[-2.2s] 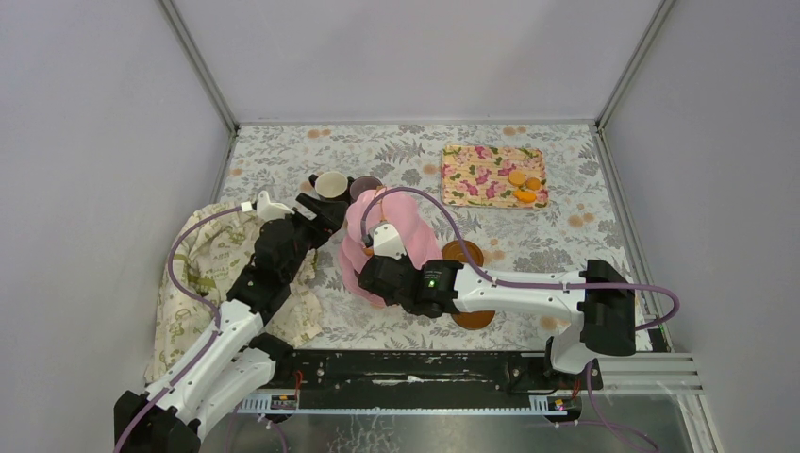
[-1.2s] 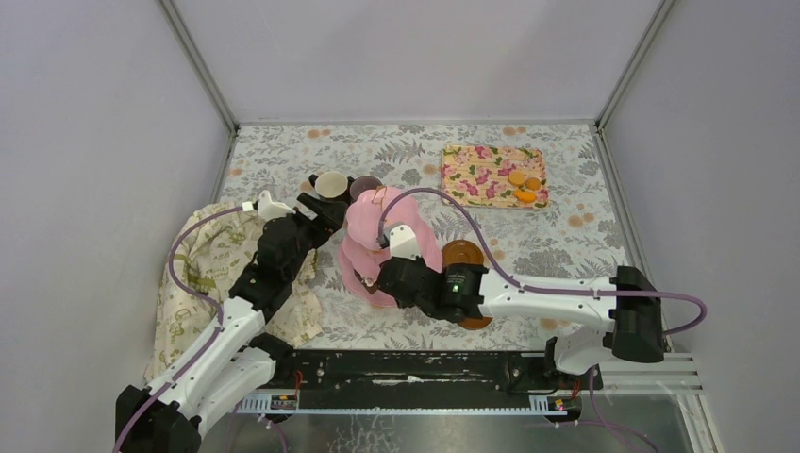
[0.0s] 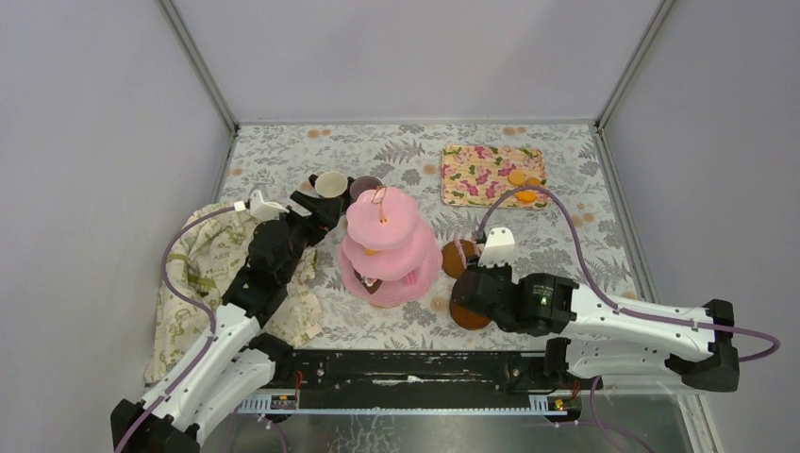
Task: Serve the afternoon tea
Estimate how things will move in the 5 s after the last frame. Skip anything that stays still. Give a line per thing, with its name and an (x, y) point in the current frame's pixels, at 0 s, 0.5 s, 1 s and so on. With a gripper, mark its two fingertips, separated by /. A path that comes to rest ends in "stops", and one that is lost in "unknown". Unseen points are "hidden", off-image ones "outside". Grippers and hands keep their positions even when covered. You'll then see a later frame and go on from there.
pink serving tongs: (469, 269) (491, 232) hidden hidden hidden hidden hidden hidden hidden (531, 200) (527, 203)
robot's right gripper: (470, 280)/(482, 279) (493, 239)/(505, 240) (501, 226)/(513, 228) (504, 220)/(515, 223) (506, 218)/(517, 222) (509, 217)/(520, 220) (517, 206)/(527, 209) (531, 201)/(539, 205) (527, 203)/(535, 207) (524, 210)/(532, 214) (520, 215)/(527, 219)

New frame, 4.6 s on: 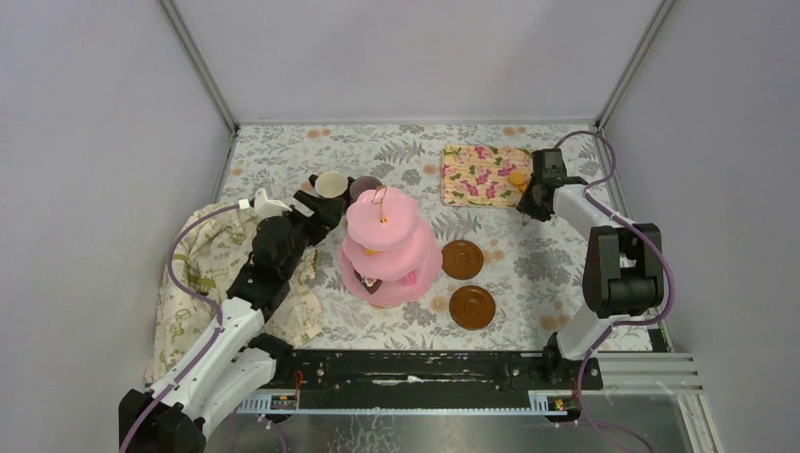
pink serving tongs: (531, 200) (526, 204) (522, 206) (525, 201) (546, 198) (543, 200) (541, 202) (539, 203) (534, 206) (521, 211) (504, 215)
robot's right gripper: (524, 211)/(532, 215) (519, 215)/(526, 219) (508, 217)/(515, 220) (515, 208)/(522, 212) (535, 206)/(542, 211) (530, 212)/(536, 216) (526, 213)/(532, 217) (529, 213)/(534, 217) (523, 218)/(529, 221) (510, 221)/(516, 224) (490, 223)/(496, 226)

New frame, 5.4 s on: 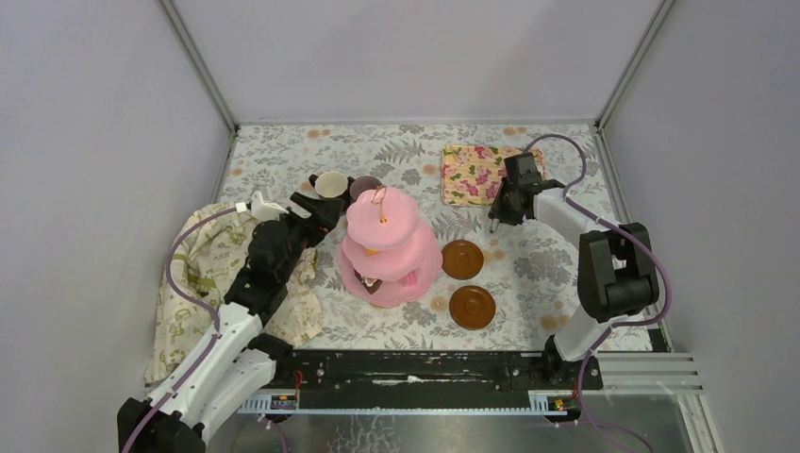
pink serving tongs: (504, 208) (507, 210) (511, 213) (509, 217) (507, 214) (507, 207) (510, 199) (512, 200) (512, 203) (514, 201) (516, 195)
robot's right gripper: (491, 216)/(498, 219) (497, 219)/(505, 222) (498, 222)/(507, 226) (497, 225)/(507, 230) (495, 224)/(505, 230) (495, 219)/(505, 224) (497, 210)/(509, 216) (499, 216)/(510, 222) (500, 220)/(509, 223) (503, 217)/(512, 220) (505, 209)/(514, 212)

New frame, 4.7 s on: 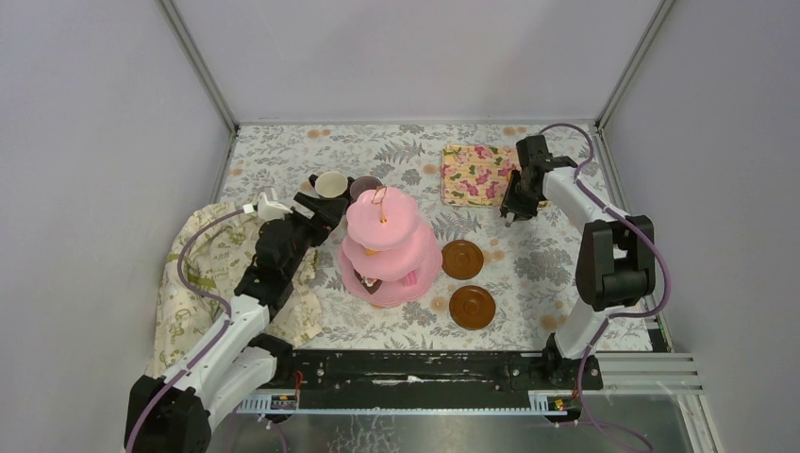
orange fish-shaped pastry: hidden hidden (505, 174) (489, 184) (474, 203) (449, 222) (425, 242) (409, 249) (403, 250) stops
pink serving tongs: (515, 199) (516, 193) (506, 193) (493, 209) (483, 228) (462, 246) (439, 263) (425, 270) (419, 272) stops
robot's right gripper: (504, 215)/(513, 218) (506, 207)/(514, 210) (498, 206)/(508, 209) (493, 225)/(503, 225) (484, 249)/(494, 247) (466, 264)/(476, 261) (446, 284)/(455, 280) (429, 289)/(438, 284) (424, 286)/(433, 281) stops

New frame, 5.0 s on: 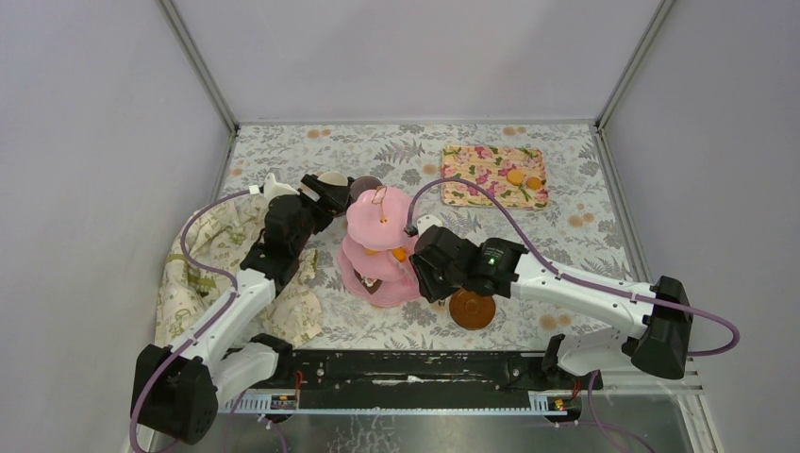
pink serving tongs: (418, 274) (416, 275) (416, 275) (416, 275) (434, 265) (458, 251) (489, 231) (504, 212) (506, 200) (508, 187) (510, 181)
robot's right gripper: (422, 291)/(431, 286) (421, 292)/(431, 286) (421, 292)/(431, 286) (421, 292)/(432, 285) (428, 283)/(438, 278) (459, 267)/(470, 264) (487, 243)/(498, 243) (498, 225)/(509, 227) (498, 212)/(508, 215) (498, 202)/(509, 206) (498, 199)/(510, 203)

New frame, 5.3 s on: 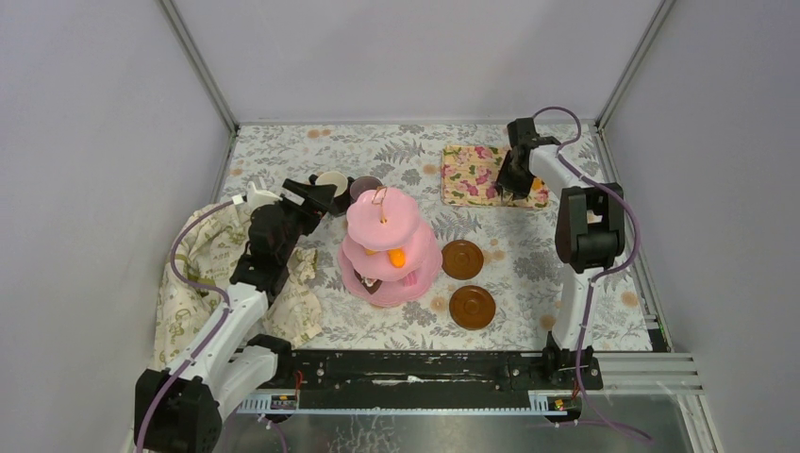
round orange biscuit: hidden hidden hidden hidden hidden (449, 188) (431, 218) (404, 239) (381, 236) (372, 233) (369, 228)
pink serving tongs: (512, 178) (511, 178) (511, 183) (513, 184) (493, 180) (464, 209) (447, 247) (421, 267) (400, 263) (390, 259) (386, 254)
robot's right gripper: (501, 194)/(513, 198) (502, 195)/(512, 199) (503, 201)/(512, 204) (506, 197)/(516, 200) (490, 195)/(501, 197) (460, 224)/(472, 222) (446, 269)/(458, 264) (424, 288)/(436, 281) (402, 283)/(414, 276) (390, 281)/(401, 274) (390, 269)/(401, 262)

